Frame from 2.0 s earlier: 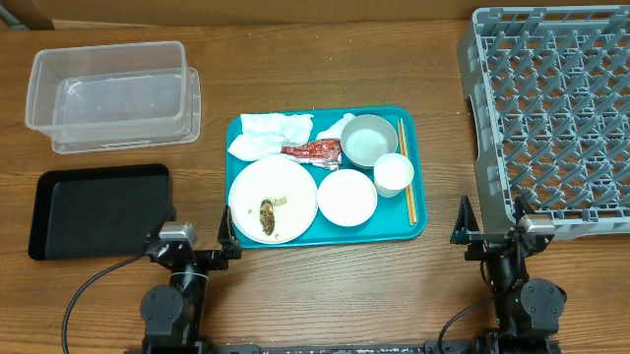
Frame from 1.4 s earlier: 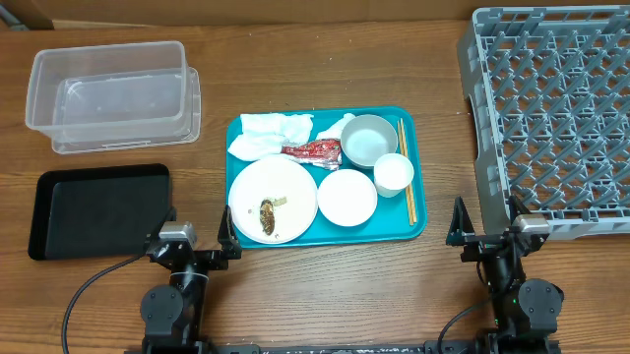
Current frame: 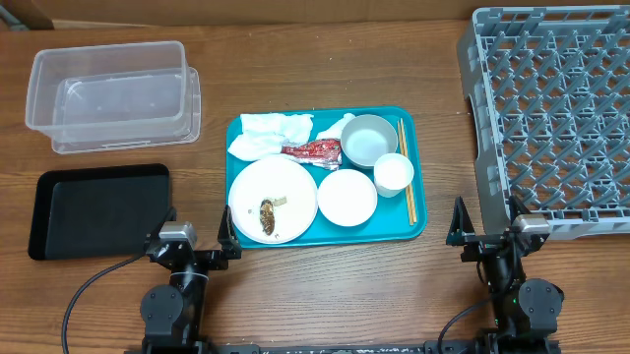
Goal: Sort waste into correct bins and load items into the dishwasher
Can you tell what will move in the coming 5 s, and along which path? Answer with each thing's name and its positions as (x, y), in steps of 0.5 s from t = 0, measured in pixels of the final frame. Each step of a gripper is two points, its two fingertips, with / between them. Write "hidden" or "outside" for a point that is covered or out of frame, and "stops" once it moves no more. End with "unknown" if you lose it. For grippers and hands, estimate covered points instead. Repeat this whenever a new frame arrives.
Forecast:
white cup: (393, 175) (393, 175) (393, 175) (393, 175) (393, 175) (393, 175) (393, 175) (393, 175) (394, 174) (399, 172) (498, 106)
robot's right gripper: (458, 199)/(510, 197) (458, 199)/(510, 197) (423, 224)/(434, 213) (435, 236)/(433, 217) (443, 165)/(481, 181) (382, 160)/(433, 163) (367, 141)/(399, 144) (362, 163)/(388, 166) (371, 171)/(385, 172) (380, 173)/(380, 173) (448, 98)/(448, 98)

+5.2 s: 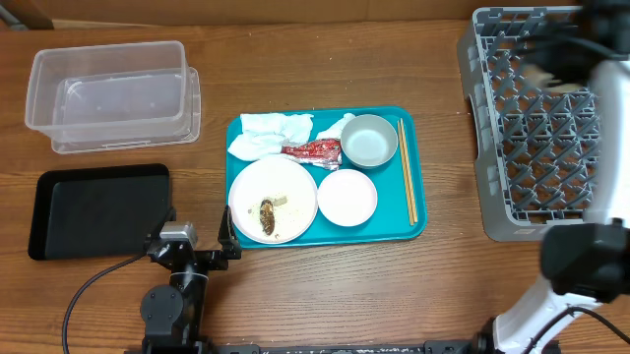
white cup: (547, 73) (576, 56) (594, 49) (597, 60) (616, 73) (626, 90) (627, 101) (628, 107) stops
robot's right gripper: (544, 60)/(544, 60) outside (578, 47)/(578, 47) (578, 54)/(578, 54) outside outside outside outside outside outside outside

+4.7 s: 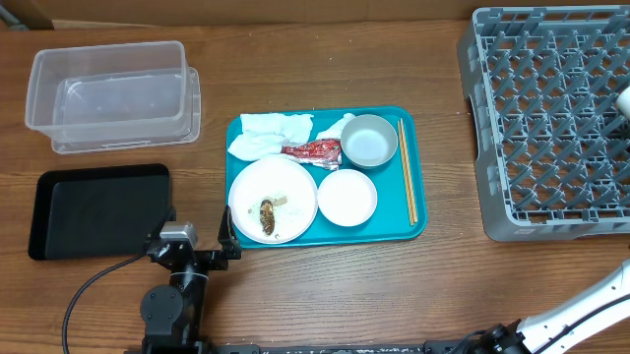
white cup: (626, 102) (627, 111) (628, 123) (628, 129) (628, 133) (628, 143) (628, 153) stops
robot's right gripper: outside outside outside outside outside outside outside outside (569, 27)/(578, 47) (357, 95)/(396, 93) (335, 131)/(384, 130)

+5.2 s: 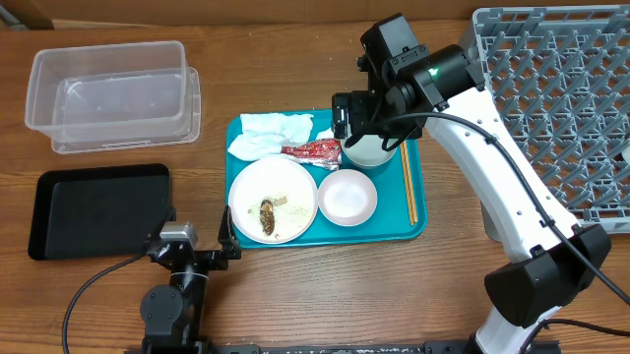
robot's left gripper: (176, 208)/(227, 207) (176, 208)/(227, 207) (176, 208)/(227, 207) (176, 208)/(227, 207) (176, 208)/(227, 207) (197, 203)/(242, 208) (244, 209)/(256, 237) (242, 189)/(268, 198) (252, 187)/(279, 183) (246, 186)/(276, 182) (216, 179)/(253, 168)
robot's right gripper: (336, 130)/(385, 130) (362, 122)/(413, 122) (516, 103)/(572, 120) (571, 113)/(623, 143) stops

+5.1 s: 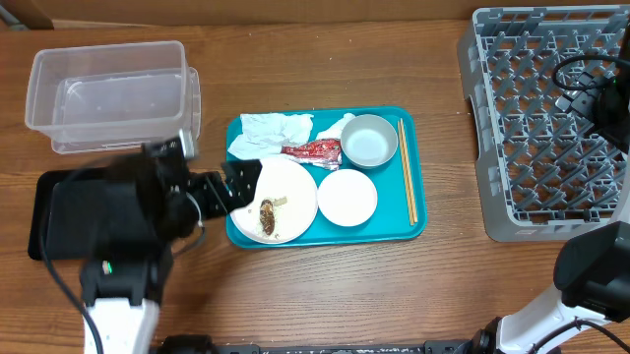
red foil wrapper: (314, 153) (314, 153) (314, 153) (314, 153) (314, 153) (314, 153) (314, 152) (315, 148) (296, 127) (266, 93) (235, 60)
robot's left gripper: (220, 174)/(259, 162) (244, 126)/(286, 116) (271, 128)/(315, 135) (279, 135)/(311, 146) (285, 143)/(310, 152) (286, 143)/(313, 153) (285, 144)/(313, 158) (291, 148)/(308, 157) (299, 155)/(299, 155) (317, 133)/(317, 133) (255, 95)/(255, 95)

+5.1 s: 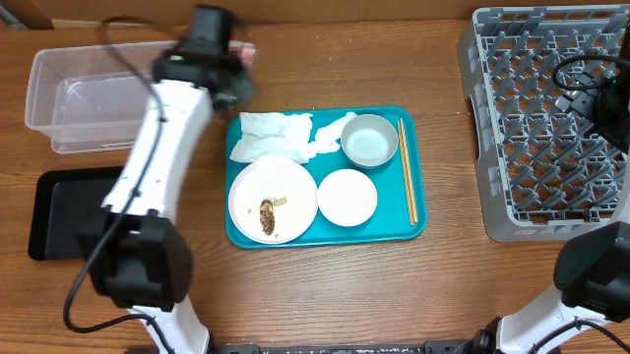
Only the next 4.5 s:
red foil wrapper: (228, 53) (137, 107) (136, 114) stops
robot's left gripper: (227, 92)/(227, 92) (124, 114)/(137, 75) (178, 83)/(202, 56) (276, 110)/(309, 112) (267, 145)/(290, 143) (269, 150)/(292, 141) (275, 156)/(295, 146) (281, 152)/(287, 148) (283, 133)/(283, 133) (261, 133)/(294, 118)

